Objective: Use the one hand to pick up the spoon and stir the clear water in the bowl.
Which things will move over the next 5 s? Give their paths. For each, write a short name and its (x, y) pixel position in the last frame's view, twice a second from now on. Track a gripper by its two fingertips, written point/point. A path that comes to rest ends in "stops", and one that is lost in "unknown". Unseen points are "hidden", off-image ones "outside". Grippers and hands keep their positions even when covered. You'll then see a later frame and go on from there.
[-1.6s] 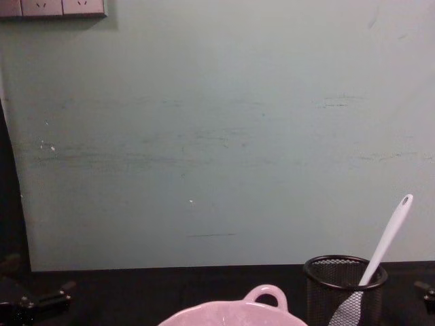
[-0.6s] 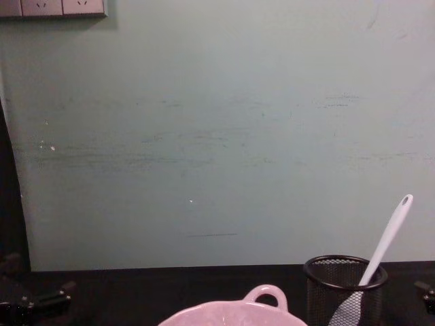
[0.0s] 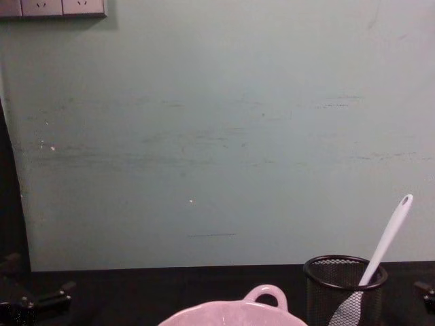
robot's right gripper: (422, 289)/outside (422, 289)/outside (424, 280)/outside (424, 240)/outside (395, 217)/outside (375, 207)/(419, 232) (367, 208)/(412, 231) (366, 214)/(412, 237) (361, 216)/(406, 238) (364, 217)/(403, 237) (375, 222)/(393, 231)

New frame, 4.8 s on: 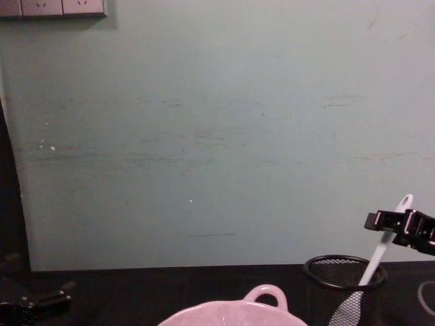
white silicone spatula: (370, 271) (363, 258) (357, 246) (348, 226) (335, 196) (322, 165) (284, 201) (254, 258) (225, 282) (202, 284) (211, 274)
robot's right gripper: (370, 220)/(396, 234) (383, 226)/(389, 229) (373, 215)/(379, 217) (364, 156)/(370, 156) (369, 94)/(374, 94) (339, 85)/(343, 85) (291, 133)/(295, 133) (257, 213)/(261, 210) (224, 248)/(227, 245) (199, 248)/(203, 245) (211, 225)/(216, 223)

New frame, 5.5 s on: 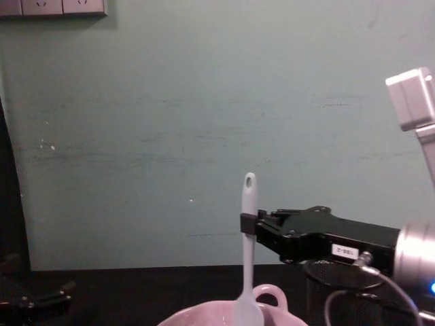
white silicone spatula: (249, 270) (240, 279) (213, 278) (212, 271) (243, 272) (240, 276) (222, 270) (203, 262) (246, 269) (237, 282) (200, 280)
robot's right gripper: (245, 220)/(250, 217) (250, 240)/(255, 236) (205, 243)/(210, 240) (207, 219)/(212, 216) (240, 220)/(245, 217) (238, 236)/(243, 233) (196, 239)/(202, 236) (200, 213)/(206, 210) (238, 218)/(244, 214) (231, 245)/(237, 242) (192, 243)/(198, 240)

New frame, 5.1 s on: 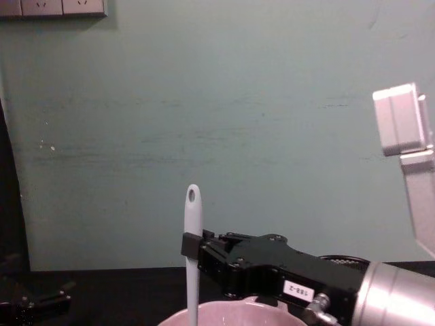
white silicone spatula: (192, 280) (210, 274) (226, 274) (212, 279) (199, 279) (221, 277) (243, 274) (212, 279) (187, 282) (207, 283) (240, 285)
robot's right gripper: (188, 242)/(194, 239) (196, 224)/(202, 222) (229, 225)/(235, 222) (208, 241)/(214, 237) (182, 233)/(188, 230) (206, 222)/(212, 219) (236, 227)/(242, 224) (211, 242)/(217, 239) (176, 244)/(183, 241) (199, 225)/(205, 223) (231, 245)/(236, 242)

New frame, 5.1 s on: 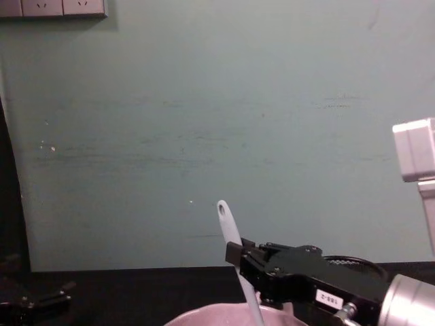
white silicone spatula: (247, 285) (234, 280) (235, 270) (261, 262) (284, 267) (306, 270) (326, 269) (326, 240) (342, 213) (367, 207) (364, 237)
pink bowl with handle: (237, 318) (250, 320) (257, 321) stops
robot's right gripper: (231, 250)/(237, 247) (206, 261)/(212, 258) (224, 207)/(230, 206) (251, 204)/(256, 203) (270, 218)/(276, 217) (302, 215)/(307, 214) (335, 230)/(340, 228) (336, 175)/(341, 175) (380, 129)/(385, 132) (389, 154)/(394, 157) (387, 186)/(393, 190)

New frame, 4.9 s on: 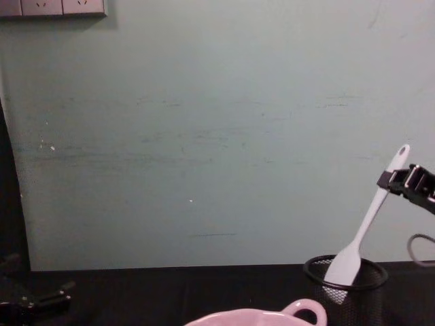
white silicone spatula: (363, 230) (367, 256) (366, 267) (367, 267) (368, 269) stops
robot's right gripper: (385, 180)/(390, 183) (391, 206)/(396, 209) (385, 219)/(390, 222) (387, 218)/(392, 222) (386, 224)/(392, 228) (379, 219)/(396, 231) (379, 210)/(416, 233) (403, 229)/outside outside outside outside

